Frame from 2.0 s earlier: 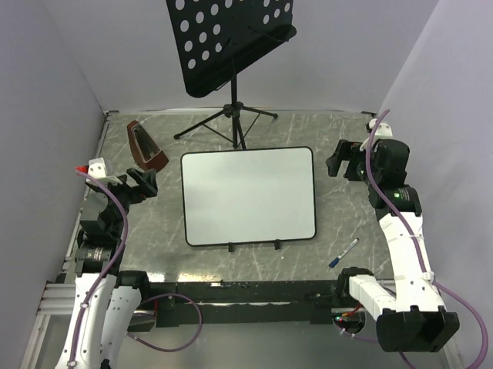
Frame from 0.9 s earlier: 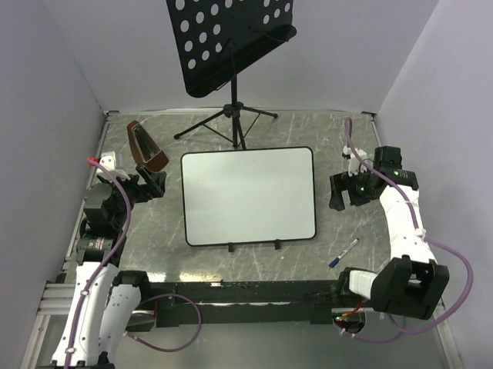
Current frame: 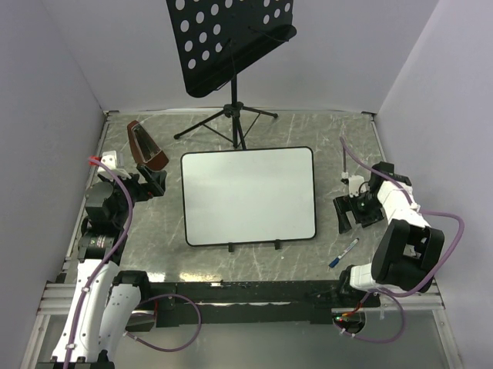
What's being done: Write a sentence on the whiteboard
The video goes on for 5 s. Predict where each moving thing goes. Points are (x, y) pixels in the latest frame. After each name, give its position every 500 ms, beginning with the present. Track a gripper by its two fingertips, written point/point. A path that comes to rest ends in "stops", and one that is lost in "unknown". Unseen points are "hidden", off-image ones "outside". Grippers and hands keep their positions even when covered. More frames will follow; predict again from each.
white marker: (344, 252) (344, 253) (344, 252) (341, 251) (340, 251) (340, 251) (337, 251) (339, 250) (344, 231) (345, 202) (345, 203)
blue marker cap: (334, 263) (334, 263) (334, 263) (336, 264) (336, 264) (336, 264) (336, 264) (340, 264) (347, 245) (349, 216) (350, 216)
robot's right gripper: (341, 232)/(362, 226) (350, 242)/(372, 239) (340, 242)/(358, 241) (330, 233)/(347, 230) (339, 240)/(354, 237) (337, 238)/(346, 237) (333, 237)/(340, 236) (337, 237)/(339, 237) (341, 206)/(342, 206) (339, 195)/(346, 194) (342, 195)/(342, 195)

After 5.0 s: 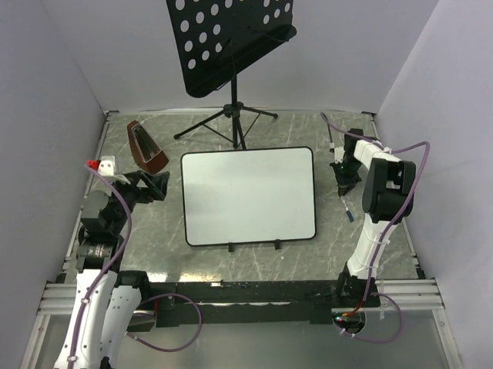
white marker: (345, 203) (355, 183) (342, 163) (322, 170) (319, 174) (309, 180) (298, 186) (291, 192) (289, 197) (287, 201) (285, 202)
blue marker cap: (350, 216) (356, 199) (335, 198) hidden hidden hidden hidden hidden hidden hidden hidden
robot's left gripper: (142, 171)/(167, 172) (204, 183)/(218, 192) (254, 187)/(270, 197) (282, 180)/(301, 189) (290, 177)/(307, 184) (310, 178)/(319, 181) (308, 189)/(309, 189) (290, 198)/(290, 198) (289, 204)/(289, 204) (288, 207)/(288, 207) (283, 207)/(284, 207)
robot's right gripper: (342, 195)/(342, 195) (354, 171)/(354, 171) (342, 154)/(342, 154) (322, 160)/(322, 160) (319, 164)/(319, 164) (316, 166)/(316, 166) (309, 175)/(316, 171) (296, 194)/(299, 185) (289, 198)/(290, 193) (288, 198)/(288, 197) (284, 203)/(285, 200)

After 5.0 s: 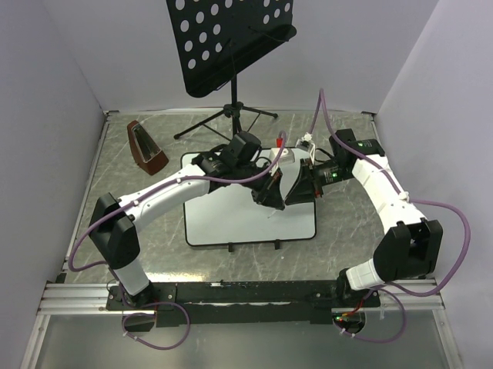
white marker: (285, 202) (283, 202) (286, 189) (285, 187) (287, 185) (285, 185) (283, 186) (283, 185) (283, 185) (284, 187) (290, 194)
robot's left gripper: (284, 207)/(284, 207) (279, 199)/(282, 206) (258, 173)/(269, 192) (275, 183)/(281, 194) (280, 192)/(280, 192) (277, 192)/(278, 192) (279, 189)/(279, 189) (279, 190)/(280, 190) (281, 190)/(281, 191) (271, 186)/(279, 198) (198, 180)/(217, 190)
robot's right gripper: (285, 203)/(285, 200) (283, 200)/(283, 199) (288, 186)/(288, 185) (286, 183)/(286, 183) (287, 184)/(287, 184) (287, 184)/(285, 181) (282, 187)/(282, 186) (281, 186)/(281, 185) (281, 185)/(281, 185) (281, 186)/(281, 186) (289, 194)/(289, 192)

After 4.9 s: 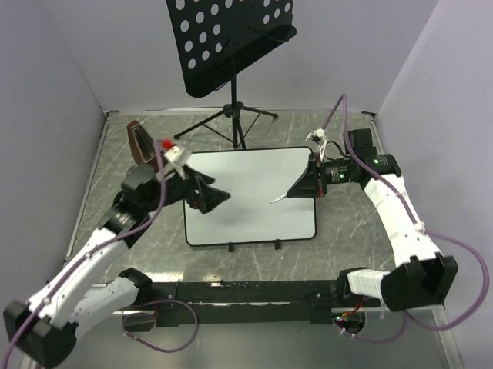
white marker: (290, 194) (292, 196) (294, 199) (294, 199) (293, 200) (292, 201) (289, 201) (276, 203) (266, 208) (263, 210) (261, 211)
robot's left gripper: (214, 180)/(229, 193) (163, 182)/(185, 183) (171, 181)/(183, 181) (173, 179)/(185, 181) (181, 184)/(191, 186) (169, 179)/(184, 180) (156, 170)/(174, 171) (155, 175)/(174, 174) stops
robot's right gripper: (287, 193)/(287, 192) (292, 194)/(292, 193) (291, 198)/(292, 197) (291, 198)/(291, 197) (291, 199)/(291, 198) (290, 200)/(290, 199) (286, 201)/(287, 200) (271, 204)/(271, 202) (261, 210)/(261, 208) (259, 212)/(259, 210) (257, 212)/(257, 210)

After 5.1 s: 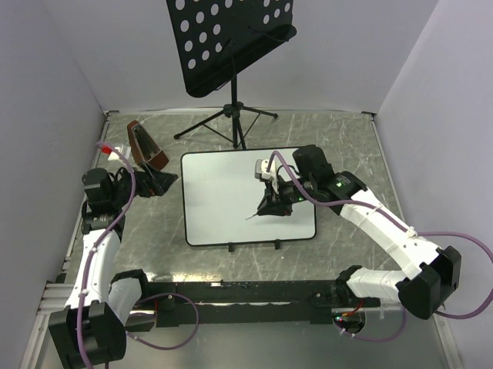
white marker: (261, 211) (268, 210) (276, 207) (280, 208) (280, 209) (280, 210) (281, 209) (282, 207) (284, 206) stops
black-framed whiteboard: (249, 197) (249, 197) (249, 197) (249, 197) (249, 197) (249, 197) (250, 196) (250, 194) (251, 194) (258, 191) (263, 190)
robot's left gripper: (158, 175)/(176, 175) (167, 180)/(181, 179) (171, 179)/(184, 180) (175, 183)/(188, 184) (179, 181)/(190, 182) (189, 171)/(196, 171) (198, 169)/(198, 169) (199, 164)/(199, 164) (201, 163)/(201, 163) (210, 160)/(210, 160) (215, 162)/(215, 162)
robot's right gripper: (257, 212)/(257, 210) (263, 212)/(263, 209) (273, 207)/(273, 205) (277, 210)/(277, 208) (277, 211)/(277, 209) (277, 210)/(277, 208) (278, 210)/(278, 208) (279, 208)/(279, 206) (281, 206)/(281, 204) stops

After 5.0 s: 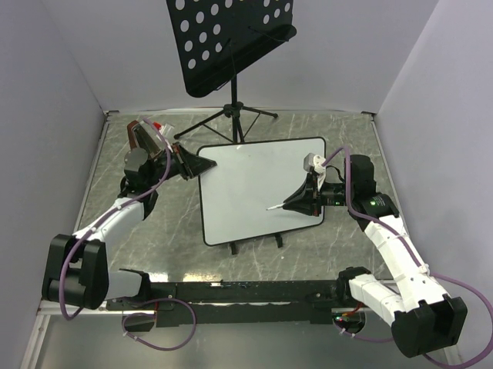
white marker: (287, 204) (280, 200) (274, 196) (264, 183) (252, 174) (247, 182) (241, 181) (240, 182) (240, 184) (243, 196) (240, 196)
robot's left gripper: (215, 162)/(215, 162) (221, 163)/(222, 163) (223, 168)/(223, 168) (222, 172)/(222, 172) (222, 173)/(223, 173) (220, 177)/(221, 177) stops
robot's right gripper: (283, 205)/(283, 203) (283, 204)/(283, 203) (270, 199)/(271, 197) (262, 187)/(263, 185) (246, 175)/(247, 173) (243, 186)/(244, 184) (235, 183)/(236, 181) (234, 183)/(235, 181) (235, 185)/(235, 183) (238, 197)/(238, 195) (236, 199)/(237, 197)

